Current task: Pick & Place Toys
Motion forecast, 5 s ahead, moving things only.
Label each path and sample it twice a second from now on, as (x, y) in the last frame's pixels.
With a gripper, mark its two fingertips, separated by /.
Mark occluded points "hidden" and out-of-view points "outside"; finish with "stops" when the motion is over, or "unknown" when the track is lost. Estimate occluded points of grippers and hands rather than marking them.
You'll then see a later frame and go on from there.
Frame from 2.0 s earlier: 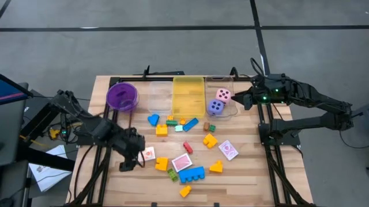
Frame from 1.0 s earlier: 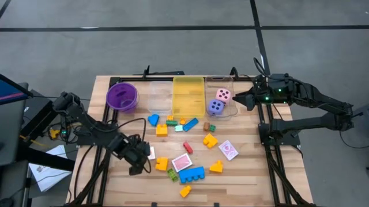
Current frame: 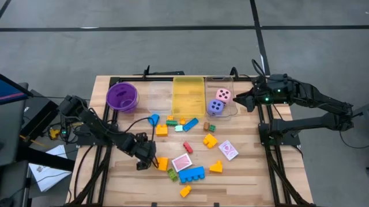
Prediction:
white and red card box: hidden hidden hidden (146, 153) hidden hidden hidden hidden (161, 93) stops
robot's left gripper: (148, 146)/(149, 161) (145, 147)/(146, 162) (145, 149)/(146, 160) (145, 147)/(146, 159) (159, 125)/(159, 137) (163, 93)/(164, 105) (163, 84)/(164, 96) stops

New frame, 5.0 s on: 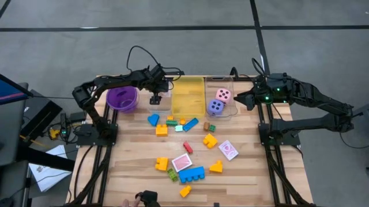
robot's left gripper: (163, 87)/(162, 97) (163, 88)/(162, 98) (162, 89)/(161, 99) (161, 91)/(161, 101) (162, 91)/(161, 101) (162, 86)/(162, 97) (162, 78)/(162, 90) (164, 80)/(167, 93) (177, 105)/(181, 121) (180, 111)/(186, 130) (183, 112)/(189, 132)
robot's right gripper: (234, 98)/(237, 95) (234, 98)/(237, 95) (234, 98)/(237, 95) (234, 98)/(237, 95) (233, 98)/(237, 95) (233, 99)/(237, 96) (233, 99)/(237, 96) (233, 99)/(236, 96) (233, 99)/(236, 96) (233, 104)/(235, 99) (233, 109)/(235, 104)

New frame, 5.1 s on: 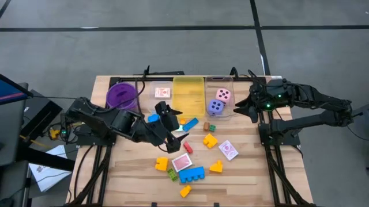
robot's left gripper: (182, 113)/(189, 133) (183, 140)/(187, 159) (183, 157)/(187, 174) (184, 153)/(190, 168) (181, 152)/(189, 166) (179, 153)/(185, 166) (181, 155)/(186, 169) (178, 155)/(183, 170) (179, 153)/(184, 166) stops
robot's right gripper: (233, 110)/(235, 106) (235, 119)/(235, 113) (237, 127)/(236, 121) stops

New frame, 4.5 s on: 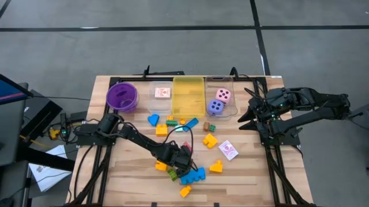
red-backed card deck: hidden hidden hidden (177, 134) (168, 98) (162, 82) (162, 84) (160, 93) (159, 98) (162, 99) (163, 100)
robot's left gripper: (179, 153)/(184, 166) (179, 154)/(184, 165) (180, 152)/(184, 163) (175, 127)/(178, 139) (167, 87)/(169, 100) (163, 75)/(163, 87) (164, 79)/(164, 90) (160, 89)/(160, 99) (162, 93)/(163, 103) (162, 94)/(163, 104) (163, 96)/(164, 106)
robot's right gripper: (239, 129)/(238, 122) (239, 129)/(238, 122) (239, 129)/(238, 122) (238, 125)/(237, 119) (233, 116)/(234, 111) (230, 104)/(231, 100) (228, 103)/(229, 99) stops

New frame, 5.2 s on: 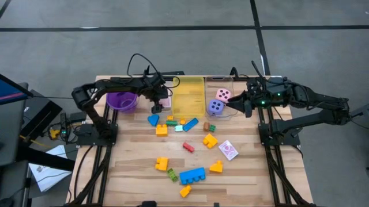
robot's left gripper: (163, 98)/(164, 108) (163, 99)/(163, 109) (163, 98)/(163, 109) (162, 96)/(162, 106) (160, 96)/(161, 106) (161, 89)/(162, 100) (166, 83)/(168, 95) (169, 83)/(173, 96) (168, 82)/(173, 96) (168, 82)/(173, 96) (171, 89)/(173, 104)
robot's right gripper: (226, 104)/(227, 100) (226, 104)/(227, 100) (226, 104)/(227, 100) (226, 104)/(227, 101) (226, 104)/(227, 101) (226, 104)/(227, 101) (225, 105)/(227, 101) (230, 108)/(232, 104) (239, 125)/(244, 122) (233, 144)/(242, 138) (228, 154)/(238, 147)

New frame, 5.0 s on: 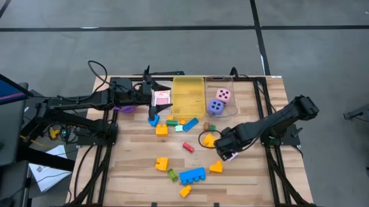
pale pink card box: (228, 150) (228, 150) (228, 150) (228, 150) (228, 150) (228, 150) (229, 150) (229, 150) (229, 150) (227, 147) (216, 133)
robot's right gripper: (228, 153)/(238, 147) (227, 155)/(237, 149) (229, 153)/(241, 145) (222, 154)/(235, 146) (225, 153)/(238, 146) (224, 154)/(236, 146) (223, 155)/(235, 147) (221, 156)/(233, 148) (223, 156)/(233, 148) (224, 156)/(233, 149) (213, 148)/(220, 139)

